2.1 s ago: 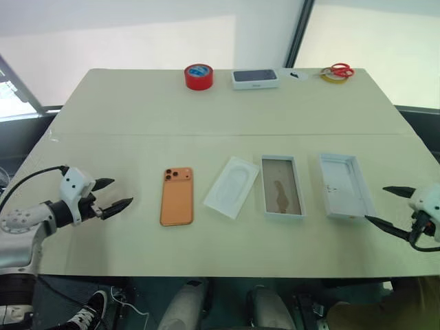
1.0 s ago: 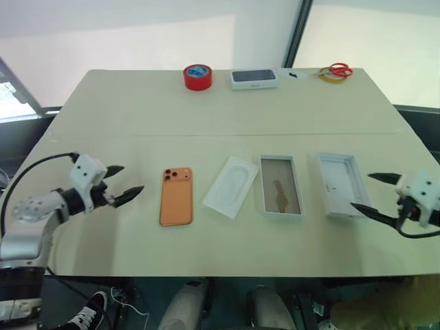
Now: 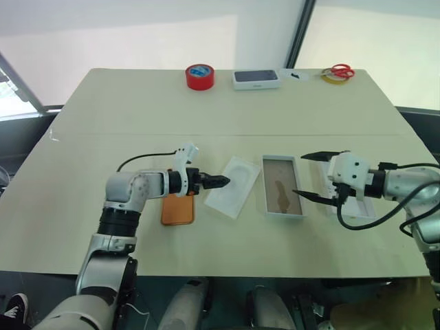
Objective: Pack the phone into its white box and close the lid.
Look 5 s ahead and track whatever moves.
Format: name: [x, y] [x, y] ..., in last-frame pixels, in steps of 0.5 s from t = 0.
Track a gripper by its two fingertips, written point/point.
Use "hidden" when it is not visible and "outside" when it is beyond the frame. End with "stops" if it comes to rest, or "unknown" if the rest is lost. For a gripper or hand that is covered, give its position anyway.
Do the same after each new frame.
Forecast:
white insert tray: [232, 187] [230, 183] [225, 172] [232, 162] [240, 160] [250, 165] [250, 167] [254, 172] [251, 171] [247, 171] [245, 171]
white box base: [282, 186] [284, 186] [288, 186] [276, 182] [261, 177] [252, 174] [252, 174] [251, 174] [249, 174] [247, 174] [245, 174]
left gripper: [230, 179]/[228, 183] [224, 178]/[221, 181] [216, 168]/[213, 171] [221, 159]/[219, 162] [229, 158]/[227, 161] [239, 162]/[237, 165] [238, 163]/[236, 167] [235, 161]/[236, 167] [199, 158]/[211, 167] [178, 156]/[190, 167] [171, 157]/[184, 168]
right gripper: [300, 157]/[292, 190] [295, 168]/[289, 200] [279, 200]/[280, 230] [285, 194]/[284, 214] [291, 179]/[288, 200] [305, 169]/[298, 191] [308, 164]/[301, 187] [298, 164]/[292, 182] [251, 167]/[251, 169] [240, 171]/[241, 173] [238, 166]/[239, 168]

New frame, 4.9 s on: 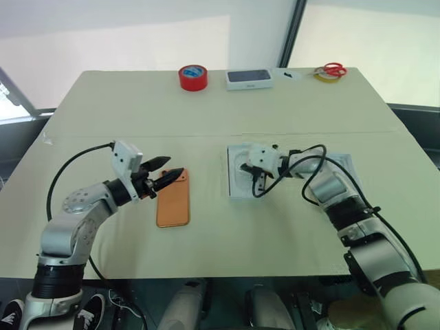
orange phone: [176, 197] [176, 197] [176, 197] [174, 197] [170, 198] [174, 196] [176, 193] [178, 191] [177, 188] [179, 180] [183, 171]
left gripper: [171, 157]/[184, 168] [170, 156]/[184, 166] [158, 158]/[171, 164] [143, 173]/[150, 175] [161, 197]/[155, 203] [171, 195]/[164, 202] [182, 194]/[173, 200] [188, 191]/[180, 197] [182, 191]/[179, 195] [184, 184]/[181, 187] [188, 175]/[185, 178]
right gripper: [240, 166]/[241, 168] [232, 166]/[233, 168] [226, 157]/[227, 159] [208, 171]/[208, 174] [195, 199]/[195, 202] [195, 199]/[195, 201] [196, 197]/[196, 200] [195, 197]/[195, 200] [195, 197]/[195, 200] [214, 194]/[214, 199] [238, 197]/[238, 205]

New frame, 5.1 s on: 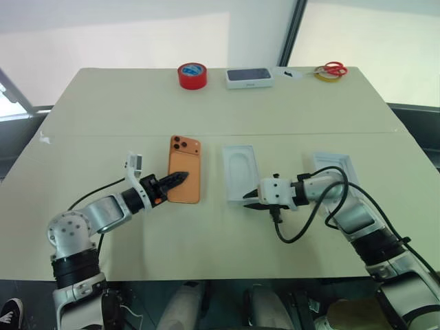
orange phone: [184, 169] [189, 166] [195, 165] [210, 169] [225, 172] [237, 176] [236, 177] [242, 178] [276, 183] [280, 184] [281, 184]
white insert tray: [241, 173] [235, 175] [230, 177] [232, 178] [235, 178] [237, 178] hidden hidden hidden hidden hidden
white box base: [241, 175] [236, 177] [230, 180] [233, 180] [235, 180] [237, 179] [237, 179] [244, 180] [276, 185] [281, 186] [281, 186]
white box lid with phone picture: [339, 186] [339, 186] [339, 186] [341, 186] [344, 187] [346, 187] [346, 187] [347, 188] [353, 191] stops
left gripper: [189, 173]/[186, 177] [194, 169]/[191, 173] [200, 168]/[197, 172] [213, 167]/[209, 173] [226, 167]/[221, 173] [229, 167]/[224, 174] [194, 171]/[190, 177] [220, 182]/[219, 184] [256, 186]/[255, 188] [256, 183]/[255, 185] [252, 175]/[251, 178]
right gripper: [243, 197]/[243, 206] [236, 201]/[236, 207] [228, 201]/[228, 216] [242, 188]/[240, 208] [256, 175]/[252, 201] [266, 166]/[262, 192] [265, 172]/[265, 177] [265, 180]/[265, 183] [296, 189]/[296, 192] [302, 195]/[303, 198] [306, 199]/[306, 202]

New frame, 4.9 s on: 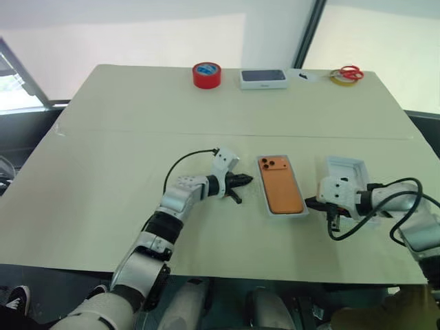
orange phone: [281, 184] [278, 184] [278, 184] [278, 184] [278, 184] [276, 183] [274, 182] stops
white box base: [282, 186] [280, 186] [280, 186] [280, 186] [280, 186] [277, 185] [275, 184] stops
white box lid with phone picture: [353, 191] [353, 191] [356, 191] [354, 189] [353, 188] [317, 169] [280, 150] [241, 163] [233, 175] [243, 179] [265, 183]
left gripper: [253, 177]/[252, 179] [250, 168]/[248, 170] [218, 163]/[223, 173] [197, 162]/[209, 185] [195, 171]/[202, 204] [199, 172]/[203, 194] [203, 174]/[205, 185] [208, 176]/[208, 178] [226, 184]/[225, 186] [237, 184]/[236, 186] [255, 184]/[254, 186]
right gripper: [305, 200]/[305, 203] [311, 195]/[311, 197] [331, 186]/[324, 195] [335, 172]/[319, 187] [320, 198]/[315, 202] [294, 180]/[291, 183] [267, 161]/[266, 164] [236, 173]/[238, 175] [228, 180]/[230, 182] [236, 176]/[238, 178] [285, 166]/[294, 175]

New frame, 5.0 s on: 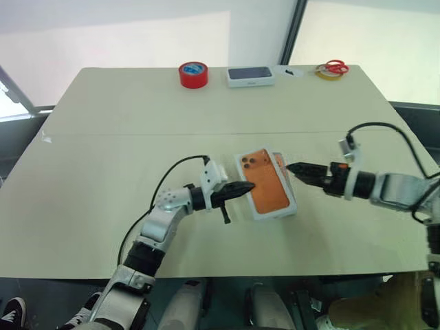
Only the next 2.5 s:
white box base: [273, 184] [274, 184] [280, 185] stops
white box lid with phone picture: [265, 183] [267, 184] [272, 184] [281, 180] stops
left gripper: [255, 184]/[254, 186] [244, 197]/[244, 199] [251, 195]/[249, 197] [259, 184]/[258, 186] [265, 178]/[263, 180] [272, 172]/[271, 174]
right gripper: [285, 166]/[294, 175] [296, 167]/[300, 172] [290, 175]/[291, 177] [298, 170]/[298, 172] [296, 178]/[297, 180] [288, 183]/[289, 185]

